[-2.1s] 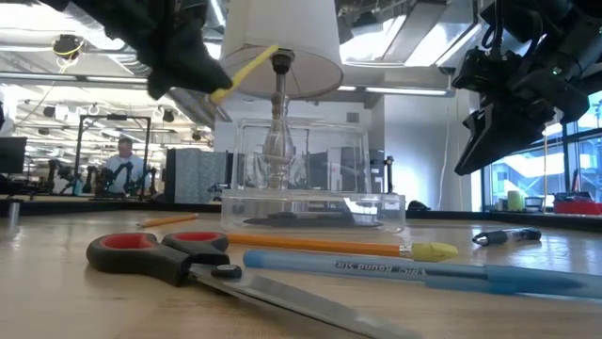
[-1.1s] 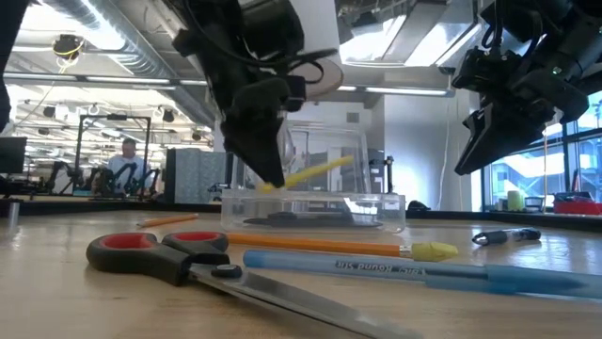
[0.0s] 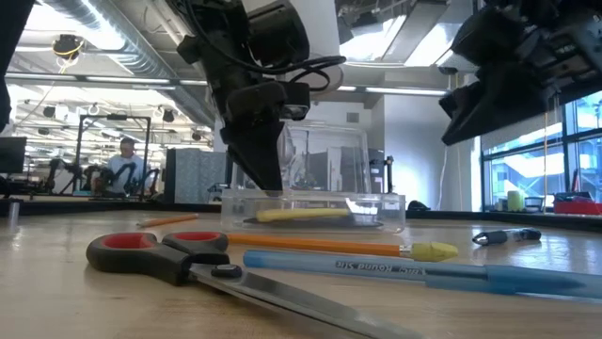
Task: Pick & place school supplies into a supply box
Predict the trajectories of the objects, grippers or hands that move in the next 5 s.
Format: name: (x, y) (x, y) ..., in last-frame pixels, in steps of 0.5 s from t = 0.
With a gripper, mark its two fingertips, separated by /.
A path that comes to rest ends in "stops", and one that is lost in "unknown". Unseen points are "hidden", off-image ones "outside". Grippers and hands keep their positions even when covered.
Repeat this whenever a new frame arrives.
clear pen with black grip: (507, 236) (507, 236) (507, 236) (507, 236) (507, 236) (520, 238) (487, 203) (421, 143) (365, 129) (340, 174) (340, 193)
robot's left gripper: (275, 196)/(277, 193) (287, 126)/(287, 120) (273, 80)/(271, 71) (269, 89)/(267, 81) (269, 89)/(267, 82) (269, 90)/(267, 82) (269, 89)/(267, 81) (267, 66)/(265, 57) (249, 68)/(246, 59) (242, 76)/(240, 67) (241, 77)/(239, 69)
robot's right gripper: (462, 134)/(448, 139) (483, 124)/(459, 123) (503, 225)/(476, 218) (511, 238)/(484, 233) (513, 254)/(486, 247) (511, 263)/(502, 261) (509, 247)/(502, 245) (431, 157)/(426, 157) (318, 89)/(316, 91) (304, 160)/(304, 160) (306, 176)/(306, 175)

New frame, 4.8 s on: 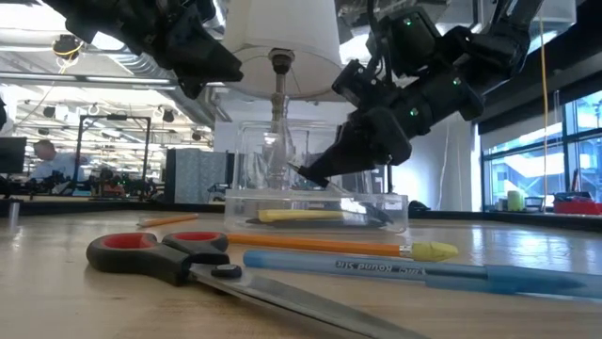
clear pen with black grip: (340, 193) (340, 193) (333, 206) stops
robot's left gripper: (242, 76)/(240, 68) (237, 85)/(235, 76) (233, 90)/(231, 82) (230, 95)/(228, 87) (227, 100)/(224, 92) (226, 102)/(223, 95) (223, 105)/(220, 98) (221, 110)/(218, 104) (215, 117)/(212, 112) stops
robot's right gripper: (306, 175)/(305, 175) (306, 176)/(306, 176) (306, 176)/(306, 175) (308, 169)/(307, 168) (408, 153)/(398, 153) (418, 140)/(410, 137) (388, 165)/(381, 163) (370, 202)/(364, 201) (371, 223)/(365, 222) (372, 226)/(367, 226) (377, 230)/(372, 229)

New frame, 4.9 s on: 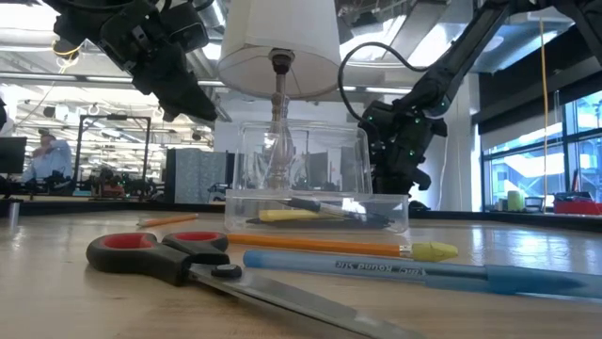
slim black pen: hidden hidden hidden (392, 221) (416, 222) (416, 222) (416, 222) (420, 223) (425, 224) stops
robot's right gripper: (375, 228)/(370, 228) (379, 231)/(378, 231) (393, 235)/(392, 235) (438, 227)/(437, 228) (463, 236)/(462, 235) (458, 235)/(456, 233) (457, 235)/(454, 233) (464, 236)/(461, 234) (472, 230)/(469, 229) (472, 229)/(469, 229) (456, 229)/(451, 227)

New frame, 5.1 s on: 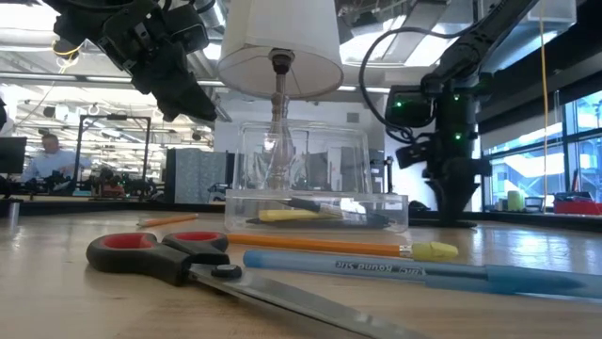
slim black pen: (429, 224) (429, 224) (429, 224) (449, 208) (432, 165) (342, 115) (328, 164) (332, 186) (336, 202) (339, 218) (340, 224)
robot's left gripper: (214, 118)/(212, 111) (214, 118)/(211, 112) (214, 119)/(211, 112) (214, 119)/(211, 112) (214, 119)/(211, 112) (213, 119)/(211, 112) (213, 119)/(211, 112) (213, 119)/(211, 112) (213, 119)/(211, 112) (221, 110)/(218, 105) (227, 91)/(224, 88)
robot's right gripper: (446, 228)/(441, 226) (436, 234)/(431, 231) (440, 236)/(439, 235) (464, 213)/(462, 212) (449, 170)/(447, 170) (343, 121)/(342, 122) (331, 170)/(330, 170) (335, 192)/(333, 192) (336, 191)/(333, 191) (394, 133)/(388, 136) (424, 125)/(419, 129)

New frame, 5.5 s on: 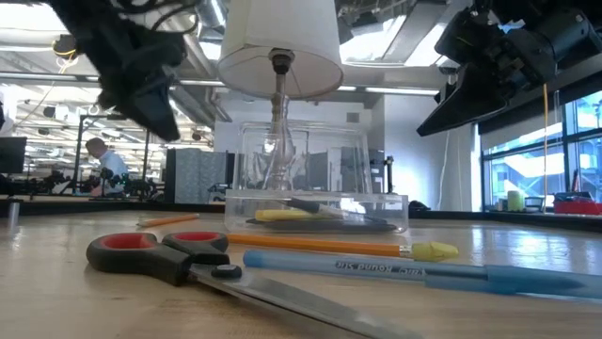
orange pencil: (167, 220) (167, 220) (167, 220) (167, 220) (167, 220) (163, 221) (159, 221) (155, 221) (138, 222) (121, 222) (103, 222)
robot's left gripper: (172, 140)/(177, 139) (157, 182)/(164, 182) (156, 195)/(164, 197) (151, 196)/(174, 196) (152, 220)/(177, 220) (148, 224)/(162, 230) (147, 228)/(149, 231) (130, 230)/(131, 231) (112, 228)/(113, 229) (92, 223)/(94, 223) (83, 228)/(92, 227)

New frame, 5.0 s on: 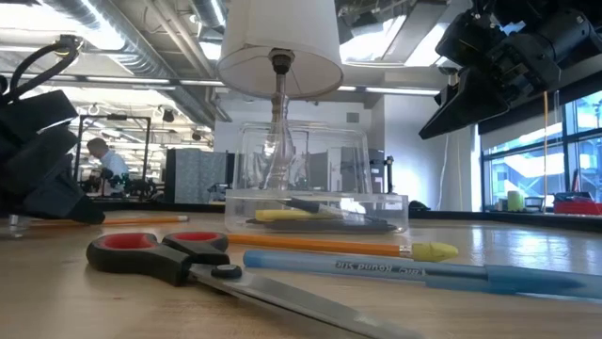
orange pencil: (103, 222) (99, 223) (94, 223) (100, 224) (96, 221) (98, 209) (110, 178) (140, 134) (195, 113) (249, 152) (293, 183)
robot's left gripper: (83, 228)/(92, 227) (81, 228)/(88, 229) (83, 230)/(88, 232) (87, 231)/(88, 231) (79, 223)/(79, 223) (85, 207)/(86, 207) (96, 179)/(97, 179) (108, 132)/(108, 132) (196, 93)/(197, 93) (264, 138)/(265, 138) (290, 185)/(291, 185)

